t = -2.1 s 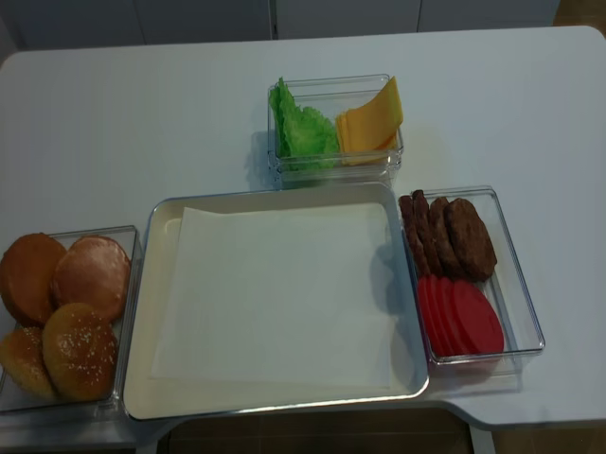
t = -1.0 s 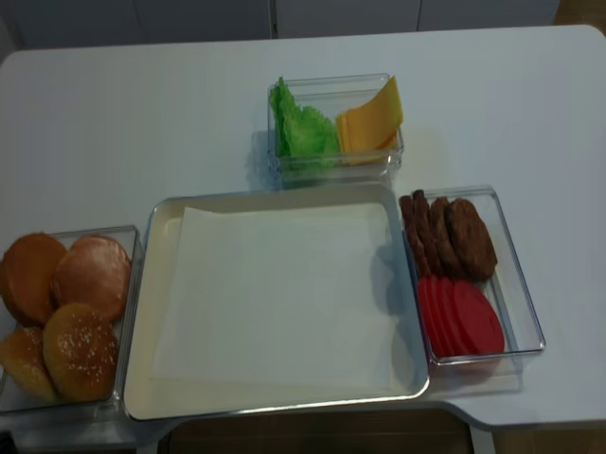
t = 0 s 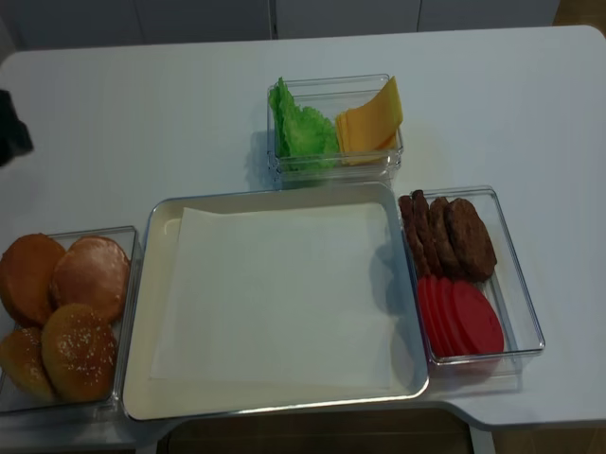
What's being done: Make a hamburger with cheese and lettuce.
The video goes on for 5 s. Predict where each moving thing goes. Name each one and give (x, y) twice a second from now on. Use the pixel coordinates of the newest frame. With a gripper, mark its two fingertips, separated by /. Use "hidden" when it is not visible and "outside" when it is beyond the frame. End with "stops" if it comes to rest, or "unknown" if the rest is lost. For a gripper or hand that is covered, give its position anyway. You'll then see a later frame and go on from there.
bottom bun half: (32, 280) (32, 280) (32, 280) (32, 280) (32, 280) (33, 280) (33, 279) (26, 263) (9, 227) (14, 179) (112, 183)
black robot gripper: (30, 147)/(23, 126) (20, 189)/(10, 191) (15, 228)/(0, 248) (27, 252)/(0, 276) (35, 261)/(2, 287) (37, 262)/(10, 281) (39, 263)/(18, 275) (40, 263)/(23, 271) outside outside (112, 177)/(113, 190)

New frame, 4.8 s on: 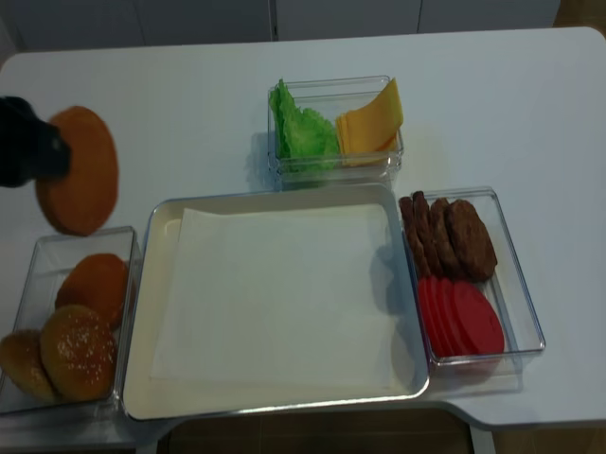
bottom bun half: (78, 170) (159, 201) hidden hidden hidden hidden hidden (284, 264) (278, 269) (272, 275) hidden
black robot gripper: (80, 159)/(64, 165) (158, 202)/(182, 226) (209, 220)/(232, 241) (245, 242)/(262, 262) (266, 257)/(278, 276) (273, 260)/(284, 280) (277, 261)/(286, 281) (281, 261)/(289, 282) (277, 263)/(288, 288) (274, 266)/(288, 293) (276, 266)/(294, 297)

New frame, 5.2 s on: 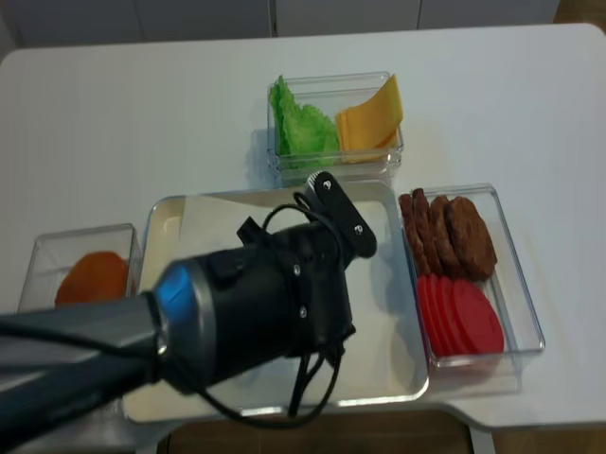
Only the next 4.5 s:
black robot gripper: (277, 265)/(298, 298) (283, 236)/(296, 272) (151, 165)/(143, 198) (77, 208)/(75, 239) outside outside outside outside outside outside

